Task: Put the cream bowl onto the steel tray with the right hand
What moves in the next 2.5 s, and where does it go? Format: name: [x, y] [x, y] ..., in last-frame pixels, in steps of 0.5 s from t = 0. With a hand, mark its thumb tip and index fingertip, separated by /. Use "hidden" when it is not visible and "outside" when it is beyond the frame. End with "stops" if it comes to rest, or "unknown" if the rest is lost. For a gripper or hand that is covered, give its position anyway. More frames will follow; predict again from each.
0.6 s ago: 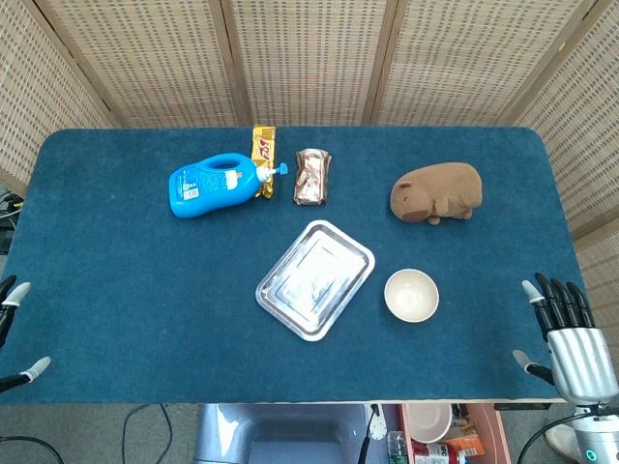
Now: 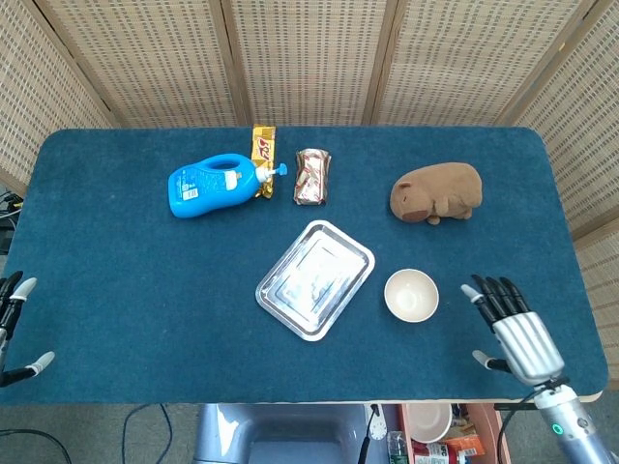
cream bowl: [411, 296] [411, 296] [407, 289] [373, 273] [321, 274] [322, 270]
blue detergent bottle: [219, 185] [218, 185] [217, 185] [215, 187] [208, 196] [207, 196]
left robot hand: [53, 354]/[36, 279] [56, 345]/[39, 272] [57, 341]/[40, 268] [61, 336]/[45, 264] [61, 334]/[45, 262] [57, 334]/[41, 261]
right robot hand: [474, 353]/[462, 286] [423, 343]/[406, 304] [411, 321]/[404, 296] [379, 302]/[371, 280] [331, 301]/[316, 281] [332, 299]/[308, 259]

